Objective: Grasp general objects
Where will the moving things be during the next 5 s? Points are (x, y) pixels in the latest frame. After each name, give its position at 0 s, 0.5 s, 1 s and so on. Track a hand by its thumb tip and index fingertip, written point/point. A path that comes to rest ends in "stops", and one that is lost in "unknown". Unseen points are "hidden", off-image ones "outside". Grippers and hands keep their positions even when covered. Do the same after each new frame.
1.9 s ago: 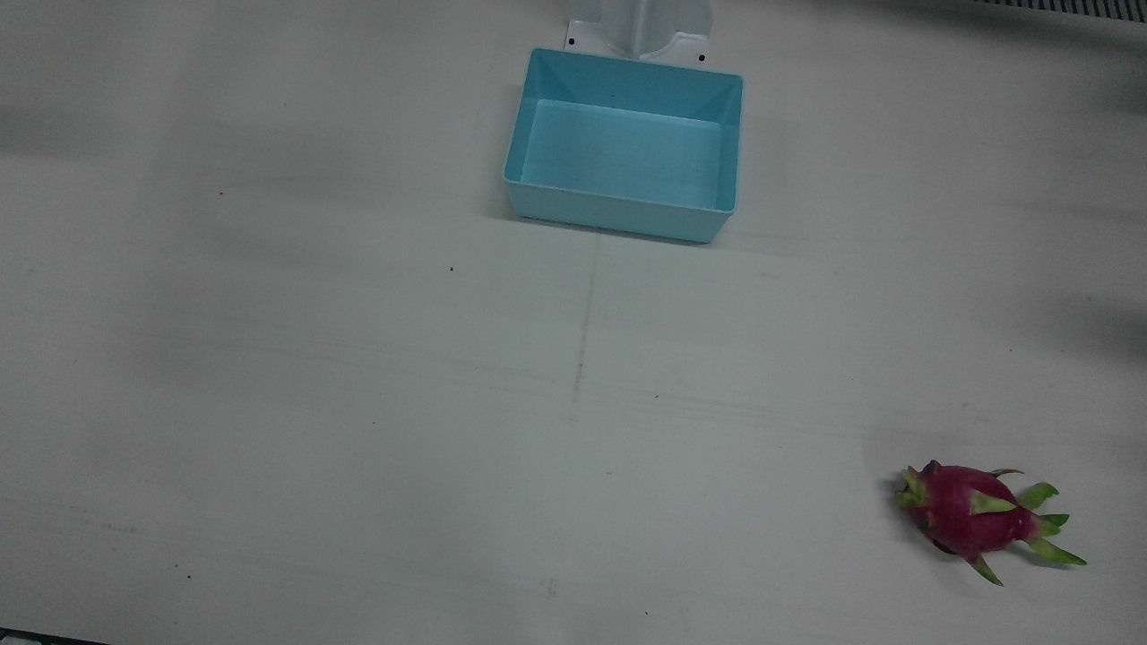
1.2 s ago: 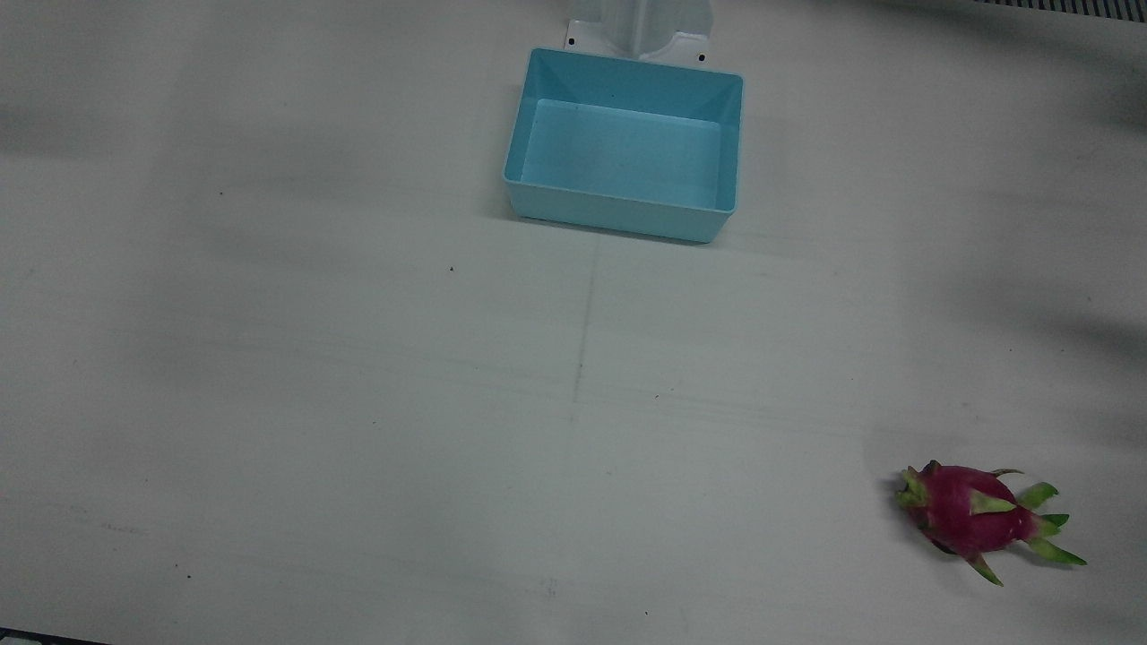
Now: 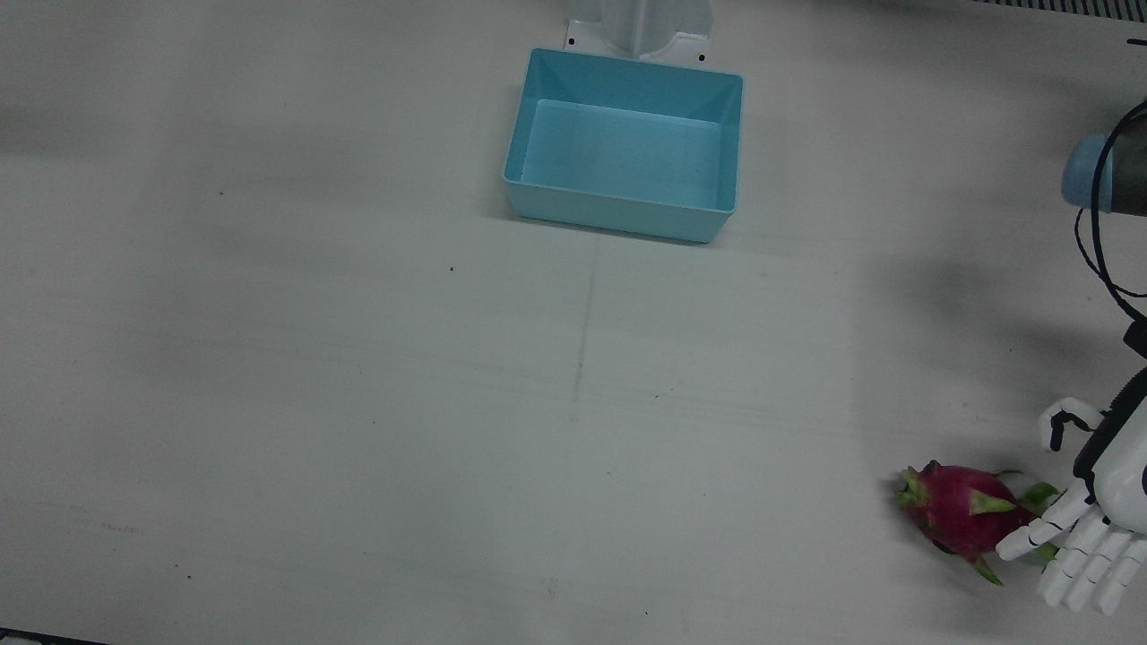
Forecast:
white robot hand: (1050, 446)/(998, 554) (1038, 444)/(984, 547) (1031, 443)/(975, 538) (1032, 444)/(975, 527) (1024, 445)/(966, 520) (994, 449)/(934, 530) (964, 453)/(902, 540) (967, 457)/(906, 545) (972, 460)/(912, 549) stops

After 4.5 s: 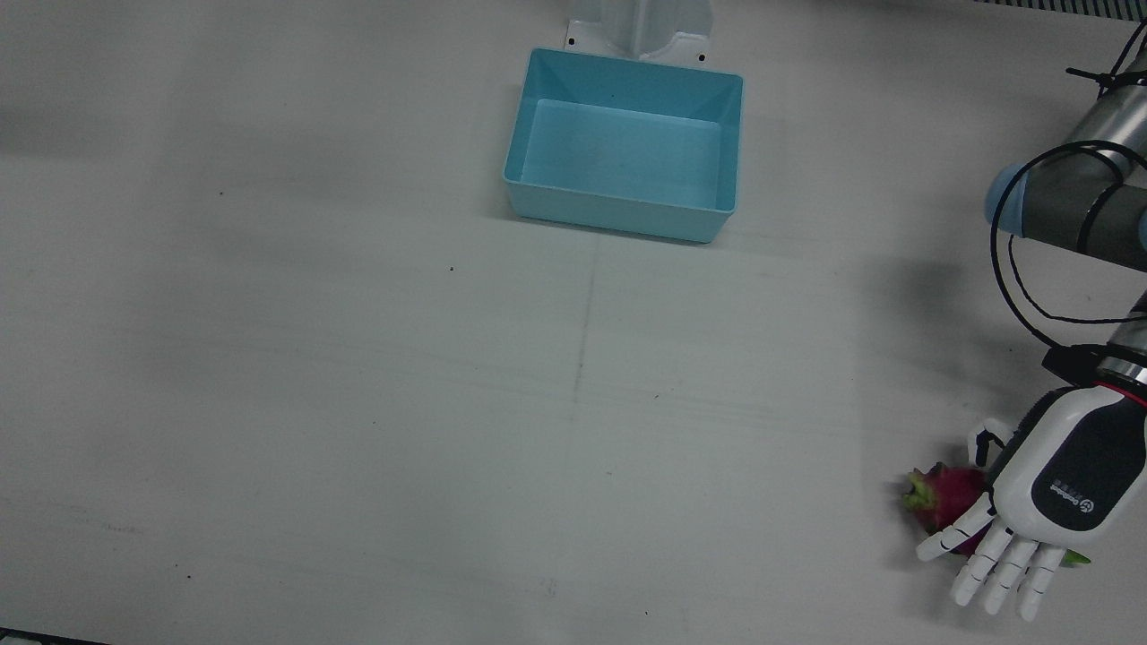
dragon fruit: (980, 512) (982, 512) (983, 512) (986, 506) (988, 493) (991, 474) (995, 465) (934, 401) (846, 314) (734, 196) (606, 56)
white robot hand: (977, 464)/(919, 554) (978, 466)/(920, 547) (980, 469)/(921, 540) (982, 463)/(925, 528) (983, 437)/(936, 512) (988, 392)/(952, 493) (1011, 392)/(957, 485) (970, 338)/(895, 413) (900, 260)/(805, 314) (793, 158)/(690, 184) (660, 40)/(560, 33)

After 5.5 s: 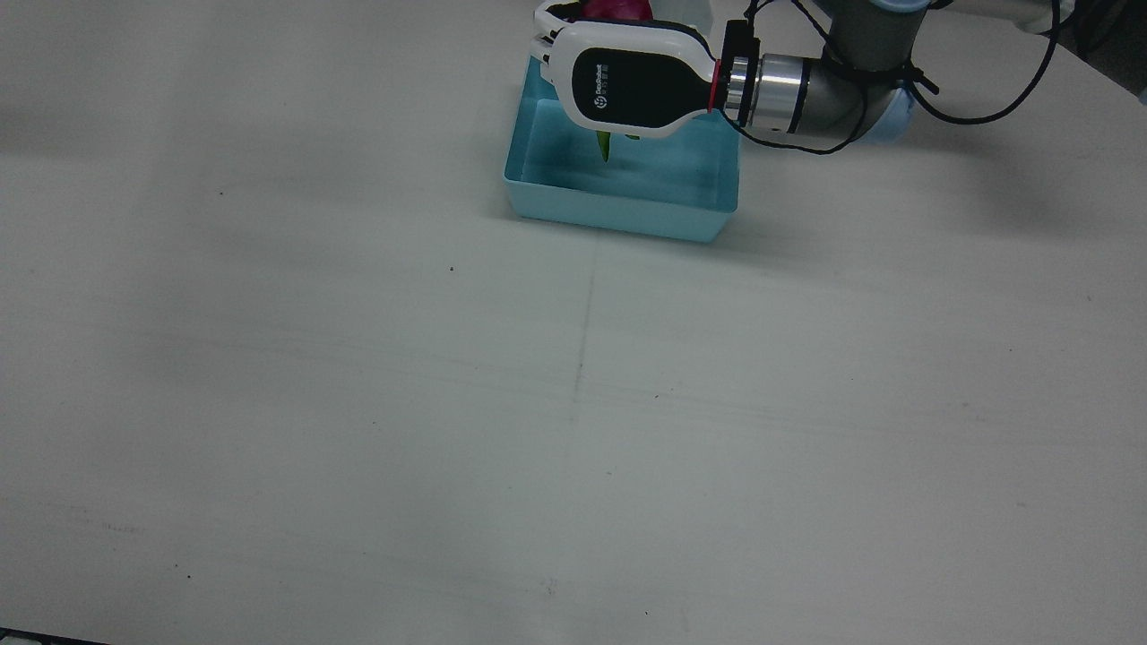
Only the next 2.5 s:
dragon fruit: (617, 39) (678, 79) (678, 124) (665, 130) (653, 136) (645, 140)
white robot hand: (670, 27)/(575, 4) (719, 65)/(646, 43) (759, 56)/(650, 64) (862, 155)/(767, 198) (965, 255)/(883, 331) (1034, 321)/(961, 419)

